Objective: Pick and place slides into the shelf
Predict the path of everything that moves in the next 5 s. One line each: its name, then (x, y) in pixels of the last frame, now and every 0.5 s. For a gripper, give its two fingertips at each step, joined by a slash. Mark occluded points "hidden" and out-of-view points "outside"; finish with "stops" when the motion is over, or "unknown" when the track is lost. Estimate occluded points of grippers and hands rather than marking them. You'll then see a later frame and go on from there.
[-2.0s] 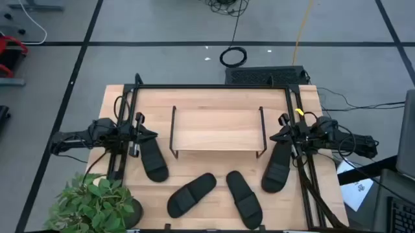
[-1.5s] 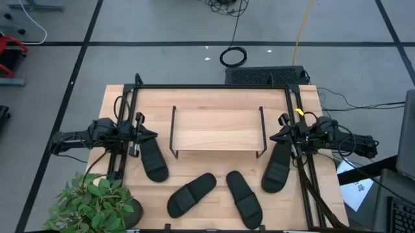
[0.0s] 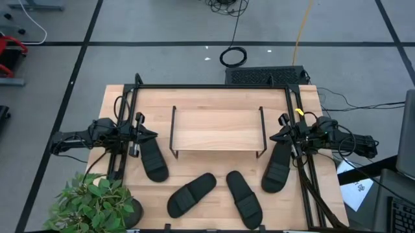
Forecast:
robot's right gripper: (271, 138)/(271, 138) (271, 138)/(271, 138) (271, 138)/(271, 138) (271, 138)/(271, 138) (270, 137)/(270, 137) (274, 128)/(274, 128) (276, 120)/(276, 117) (275, 116)/(277, 107) (285, 134)/(286, 125) (280, 154)/(281, 146) (279, 161)/(281, 155)

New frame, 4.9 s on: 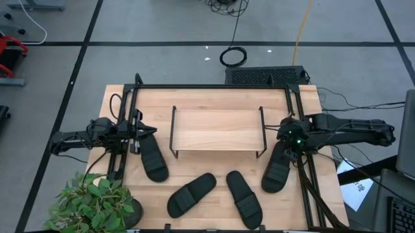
black slide sandal: (277, 167) (277, 167) (277, 167) (277, 167) (277, 167) (277, 166) (281, 155) (289, 143) (279, 130) (265, 112) (254, 107)
robot's right gripper: (280, 160)/(281, 154) (279, 165)/(280, 159) (279, 171)/(279, 165) (277, 175)/(276, 169) (277, 181)/(276, 177) (277, 179)/(276, 178) (281, 169)/(281, 169) (287, 158)/(287, 157) (278, 148)/(277, 147) (260, 131)/(260, 131) (257, 120)/(257, 120)

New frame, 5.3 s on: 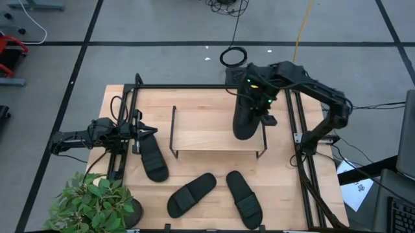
black slide sandal: (248, 106) (248, 112) (247, 119) (246, 124) (247, 126) (248, 128) (246, 132) (246, 133) (246, 132) (246, 128) (246, 123)
robot's right gripper: (250, 123)/(250, 123) (247, 128)/(247, 128) (248, 135)/(248, 135) (250, 138)/(250, 138) (251, 140)/(251, 140) (250, 141)/(250, 141) (247, 145)/(247, 145) (246, 144)/(246, 144) (246, 145)/(246, 144) (246, 144)/(245, 140) (246, 139)/(245, 133)

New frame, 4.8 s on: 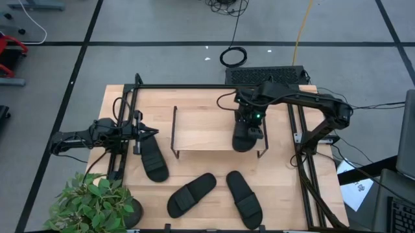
robot's right gripper: (247, 139)/(246, 134) (245, 140)/(244, 135) (246, 137)/(244, 133) (245, 137)/(244, 131) (246, 135)/(245, 128) (245, 130)/(243, 123) (246, 125)/(245, 119) (247, 115)/(245, 106) (257, 128)/(257, 128) (270, 126)/(270, 126) (268, 138)/(268, 138)

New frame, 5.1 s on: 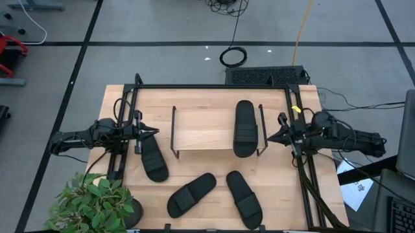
robot's left gripper: (158, 129)/(159, 131) (157, 129)/(157, 131) (151, 115)/(151, 116) (155, 127)/(155, 128) (152, 138)/(152, 139) (151, 143)/(151, 144) (150, 149)/(151, 150) (152, 155)/(153, 161) (153, 150)/(155, 159) (151, 153)/(153, 161) (154, 159)/(155, 166)
robot's right gripper: (268, 140)/(268, 140) (268, 153)/(268, 153) stops

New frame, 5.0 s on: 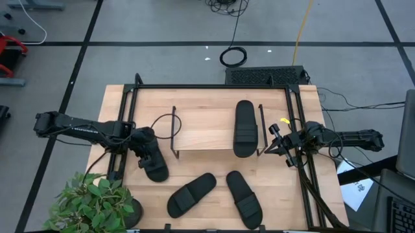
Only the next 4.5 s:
black slide sandal: (153, 157) (150, 152) (143, 140) (153, 131) (173, 128) (190, 123) (202, 121) (203, 122) stops
robot's left gripper: (154, 159)/(155, 166) (156, 164)/(156, 164) (151, 150)/(151, 150) (149, 142)/(149, 143) (170, 145)/(170, 146) (186, 137)/(186, 137) (200, 134)/(200, 134) (203, 133)/(203, 133) (205, 130)/(205, 130) (205, 130)/(205, 131)

